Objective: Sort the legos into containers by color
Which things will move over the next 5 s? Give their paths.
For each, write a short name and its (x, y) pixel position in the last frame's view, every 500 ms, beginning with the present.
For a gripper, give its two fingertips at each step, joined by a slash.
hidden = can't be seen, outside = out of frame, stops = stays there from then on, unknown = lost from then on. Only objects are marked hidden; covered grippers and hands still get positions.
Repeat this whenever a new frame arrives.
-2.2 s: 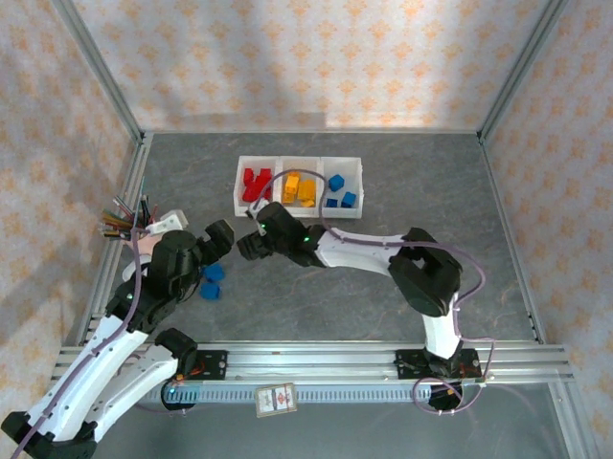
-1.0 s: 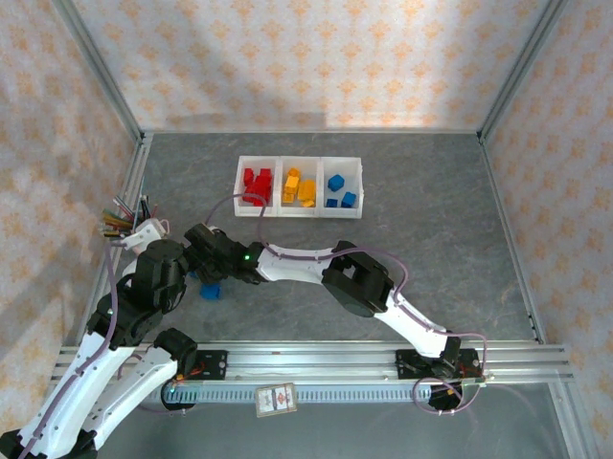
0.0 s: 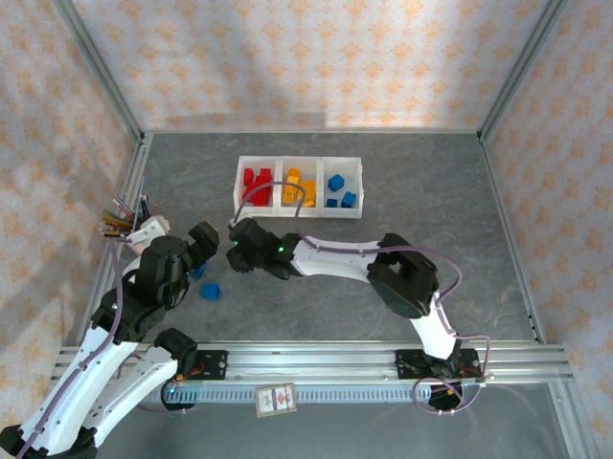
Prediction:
blue lego brick: (210, 291) (210, 291) (210, 291) (210, 291) (210, 291) (210, 291) (210, 291) (210, 288) (234, 266) (276, 219) hidden
robot's left gripper: (177, 248)/(206, 227) (203, 233)/(232, 216) (222, 223)/(251, 209) (218, 220)/(248, 206) (203, 227)/(233, 211) (184, 245)/(216, 227) (176, 250)/(208, 230) (176, 250)/(208, 230) (176, 246)/(208, 226) (196, 231)/(228, 214) (211, 223)/(243, 208)
robot's right gripper: (234, 256)/(246, 251) (300, 196)/(312, 196) (331, 170)/(345, 171) (323, 176)/(344, 176) (271, 233)/(294, 222) (224, 288)/(240, 266) (202, 300)/(216, 275) (205, 298)/(213, 281) (227, 282)/(233, 274) (289, 209)/(298, 206) (334, 175)/(345, 176)

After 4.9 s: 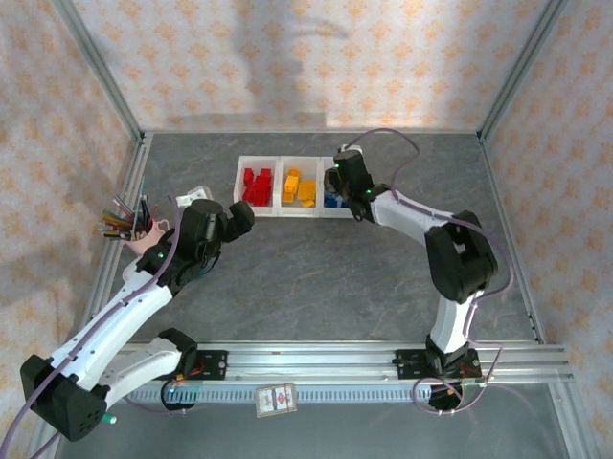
blue lego brick: (197, 268) (197, 268) (197, 268) (197, 268) (197, 268) (198, 267) (223, 246) (265, 213) (323, 181) (337, 187) (337, 194)
robot's left gripper: (211, 224)/(243, 208) (209, 222)/(240, 206) (193, 226)/(226, 210) (173, 234)/(206, 215) (176, 214)/(209, 195) (181, 210)/(214, 192) (184, 210)/(217, 192) (194, 204)/(227, 188) (229, 196)/(259, 183) (238, 195)/(267, 183) (193, 200)/(227, 186)
robot's right gripper: (331, 176)/(341, 177) (331, 174)/(349, 175) (284, 205)/(307, 198) (229, 263)/(248, 243) (197, 276)/(216, 249) (191, 278)/(206, 253) (194, 271)/(202, 258) (231, 242)/(242, 231) (319, 184)/(333, 182) (331, 170)/(354, 170) (403, 166)/(437, 178)

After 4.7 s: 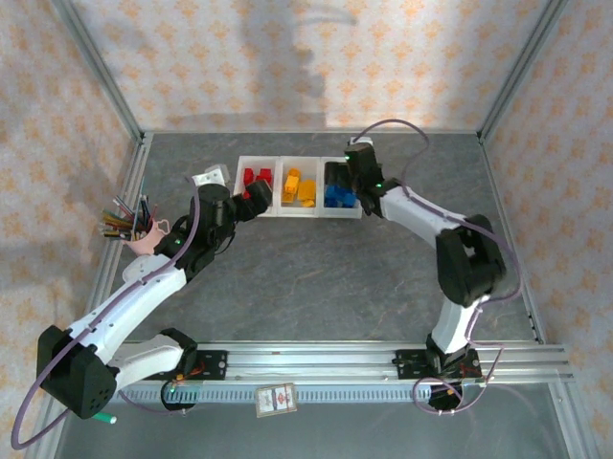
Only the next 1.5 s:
robot's left gripper: (231, 196)/(262, 184) (173, 214)/(207, 200) (173, 216)/(207, 208) (169, 216)/(203, 208)
robot's right gripper: (334, 168)/(365, 168) (438, 204)/(469, 222) (420, 207)/(452, 218) (417, 210)/(449, 219)

